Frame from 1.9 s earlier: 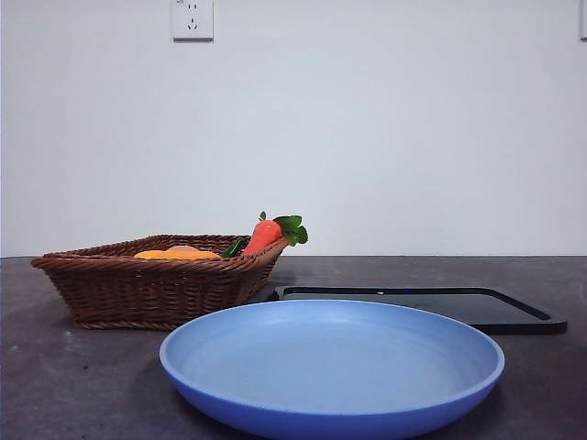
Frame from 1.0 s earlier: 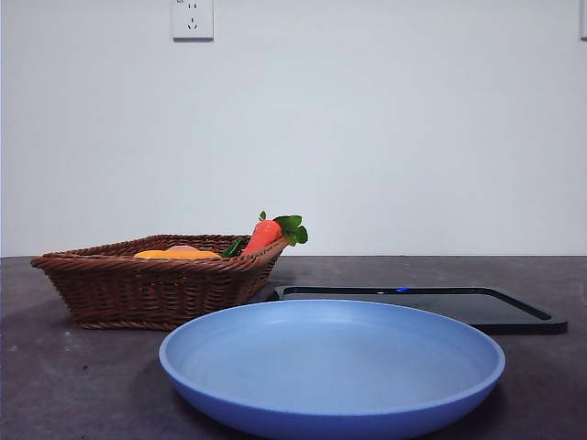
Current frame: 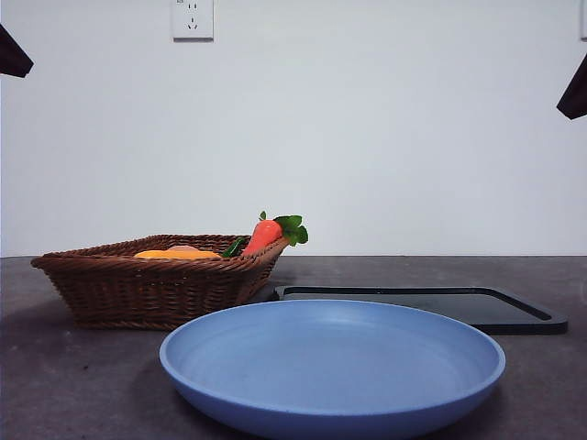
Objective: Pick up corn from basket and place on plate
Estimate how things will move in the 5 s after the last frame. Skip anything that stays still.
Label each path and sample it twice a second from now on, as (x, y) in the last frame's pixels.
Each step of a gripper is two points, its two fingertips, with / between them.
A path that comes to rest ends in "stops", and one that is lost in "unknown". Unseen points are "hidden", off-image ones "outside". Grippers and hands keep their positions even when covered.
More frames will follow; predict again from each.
blue plate: (332, 368) (332, 368) (332, 368) (335, 368) (358, 348) (424, 196) (446, 164) (449, 166) (404, 222) (370, 214) (365, 214)
orange-yellow corn cob: (178, 265) (178, 265) (178, 265) (178, 265) (178, 265) (178, 265) (178, 265) (180, 265) (213, 137) (294, 153) (342, 187)
left gripper: (31, 66)/(25, 74) (48, 46)/(12, 88) (59, 34)/(4, 96) (60, 37)/(5, 100) (89, 62)/(35, 116) (177, 167)/(125, 186) (202, 250)/(149, 252) (187, 272)/(146, 270) (228, 143)/(194, 160) (309, 159)/(266, 176) (332, 178)/(285, 198)
right gripper: (560, 110)/(569, 116) (509, 190)/(542, 212) (462, 272)/(509, 301) (447, 342)/(470, 356) (467, 319)/(477, 327) (531, 179)/(541, 188) (553, 148)/(561, 157) (556, 151)/(565, 160) (507, 216)/(514, 223) (466, 209)/(474, 217) (461, 206)/(469, 214)

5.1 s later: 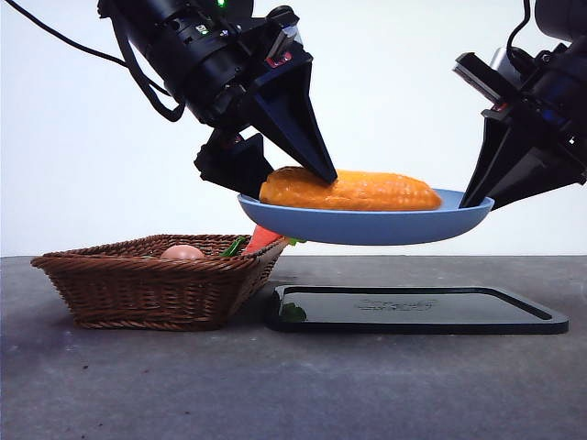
blue plate: (366, 215) (397, 254) (406, 293) stops
orange-yellow corn cob: (349, 192) (386, 236) (399, 279) stops
left gripper: (333, 179)/(286, 200) (330, 88)/(291, 127) (328, 53)/(293, 98) (328, 53)/(293, 98) (328, 53)/(293, 98) (317, 64)/(289, 98) (302, 80)/(297, 84) (332, 57)/(327, 61) outside outside outside
right gripper: (461, 207)/(470, 215) (487, 250)/(494, 258) (488, 291)/(496, 296) (481, 291)/(494, 295) (488, 197)/(525, 221) (493, 108)/(524, 133) (495, 150)/(504, 155) (491, 146)/(500, 151) (482, 140)/(491, 146) stops

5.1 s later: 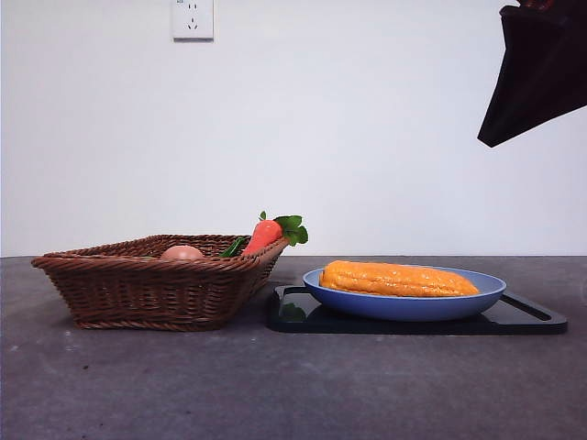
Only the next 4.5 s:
right gripper: (482, 140)/(491, 146) (481, 140)/(490, 146) (471, 130)/(480, 136) outside outside outside outside outside outside outside

